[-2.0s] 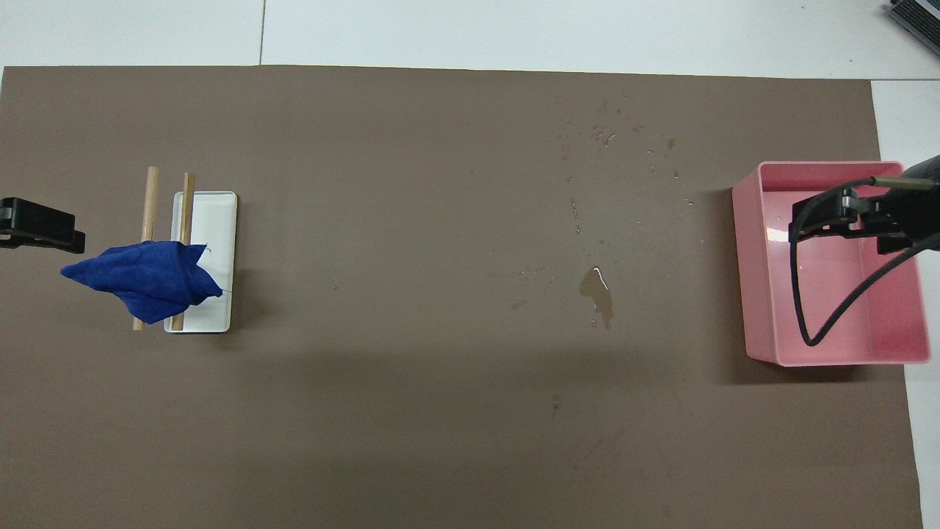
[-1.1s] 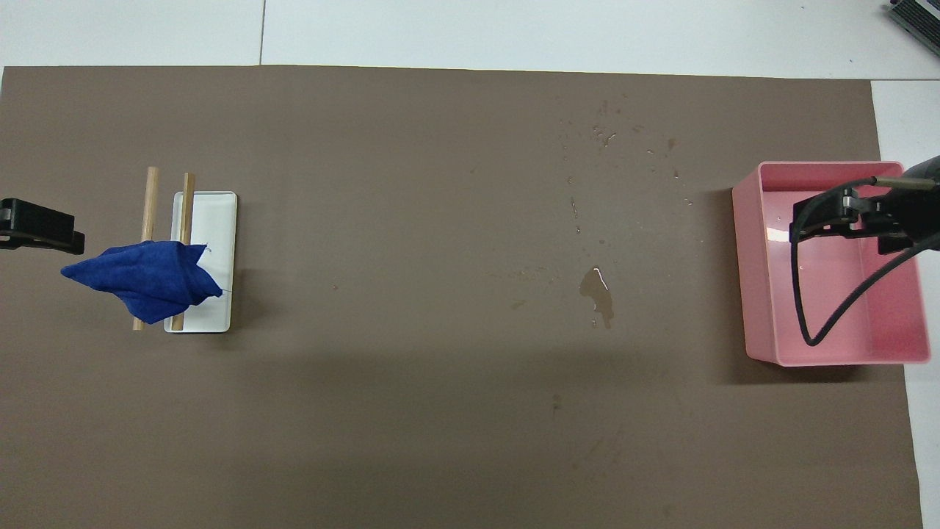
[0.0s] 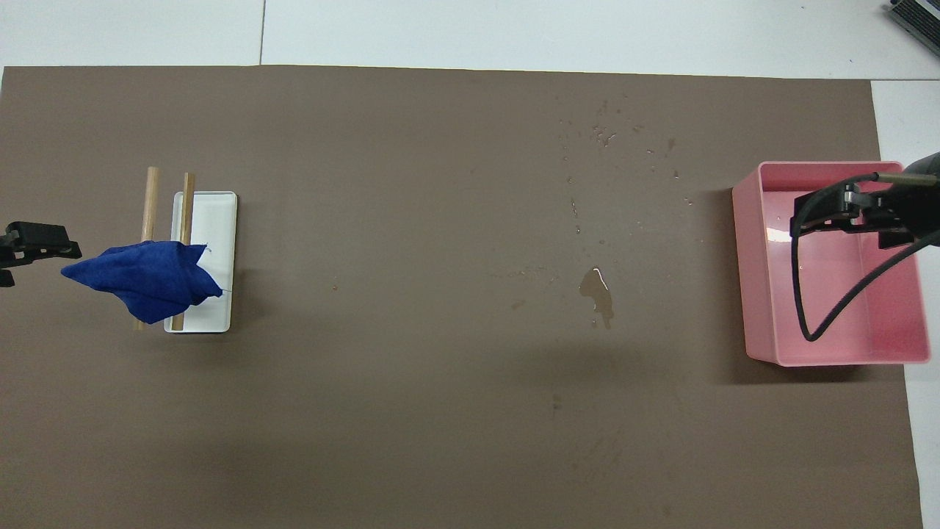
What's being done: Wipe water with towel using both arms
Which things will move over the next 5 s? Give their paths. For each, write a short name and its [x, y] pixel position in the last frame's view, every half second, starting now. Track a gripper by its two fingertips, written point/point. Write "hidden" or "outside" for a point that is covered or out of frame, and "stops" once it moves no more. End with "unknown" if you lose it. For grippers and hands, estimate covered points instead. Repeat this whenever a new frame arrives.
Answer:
blue towel: [150, 278] [150, 278] [152, 278] [151, 278] [155, 278] [161, 279] [153, 280] [141, 267] [224, 242] [332, 215] [472, 223]
robot's left gripper: [69, 249]/[6, 276] [101, 242]/[59, 275] [123, 246]/[91, 286] [113, 237]/[82, 282] [116, 221]/[86, 266] [126, 243]/[109, 259] [112, 261]/[106, 266] [83, 246]/[77, 253] [179, 232]/[176, 242] [290, 209]/[292, 219] [442, 228]/[447, 238]
robot's right gripper: [879, 239]/[795, 228] [893, 245]/[808, 233] [911, 245]/[826, 234] [909, 247]/[825, 235] [908, 248]/[824, 237] [907, 248]/[823, 237] [907, 249]/[823, 238] [908, 249]/[824, 238] [865, 250]/[788, 223] [745, 263]/[688, 206] [614, 260]/[579, 186]

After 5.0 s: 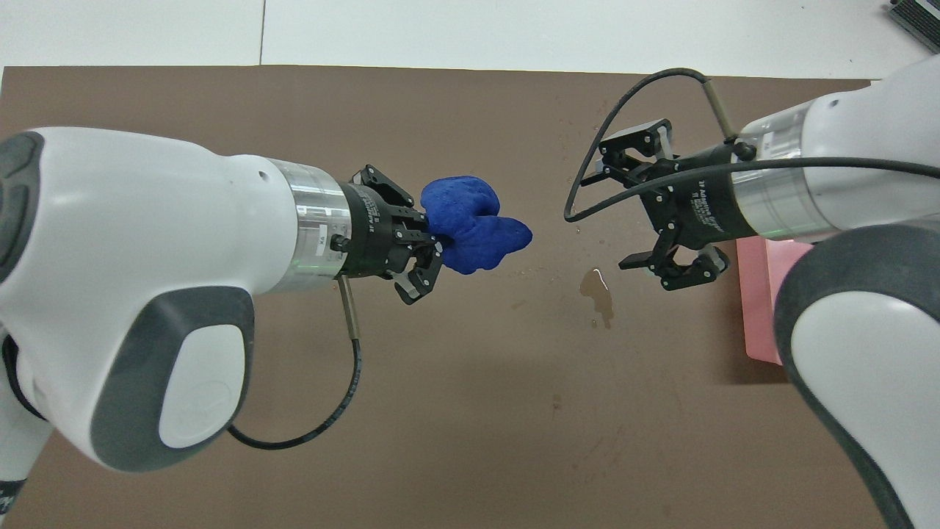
blue towel: [472, 225] [477, 198] [480, 192] [479, 190] [528, 191] [558, 213] [583, 241] [600, 270] [607, 297] [620, 320] [646, 324]
robot's left gripper: [438, 228]/[443, 237] [448, 203]/[455, 211] [467, 199]/[474, 206] [462, 196]/[470, 205] [428, 180]/[476, 239] [323, 207]/[354, 277] [198, 196]/[200, 275] [123, 214]/[87, 287] [90, 202]/[29, 260] [67, 197]/outside [69, 207]/outside
robot's right gripper: [622, 259]/[585, 184] [552, 252]/[530, 175] [504, 230]/[493, 174] [502, 201]/[500, 191] [538, 184]/[535, 174] [584, 189]/[582, 182] [610, 225]/[606, 220] [616, 273]/[612, 269] [620, 300]/[615, 296] [641, 323]/[635, 321] [662, 323]/[655, 322]

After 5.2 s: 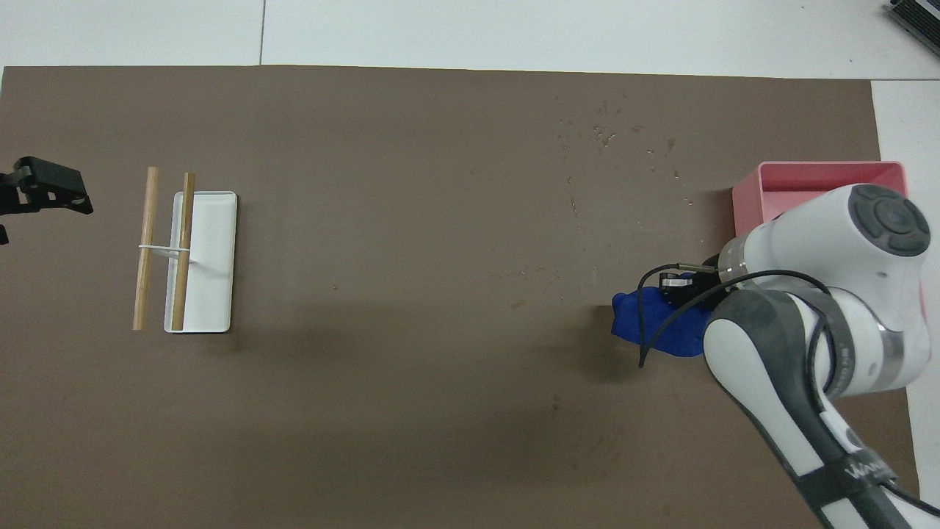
blue towel: [661, 320] [710, 276] [833, 267] [831, 278] [821, 308] [815, 316] stops
robot's left gripper: [81, 204]/[2, 232] [94, 243]/[10, 259] [82, 256]/outside [67, 264]/outside [68, 263]/outside [79, 248]/outside [89, 244]/[7, 263] [111, 247]/[29, 261] stops
robot's right gripper: [675, 305]/[668, 303] [729, 255]/[721, 253] [865, 247]/[856, 245] [847, 260]/[840, 259] [839, 296]/[825, 295] [883, 280]/[825, 274] [864, 260]/[795, 248] [869, 239]/[788, 223] [897, 253]/[814, 233] [892, 262]/[809, 243] [892, 262]/[808, 243]

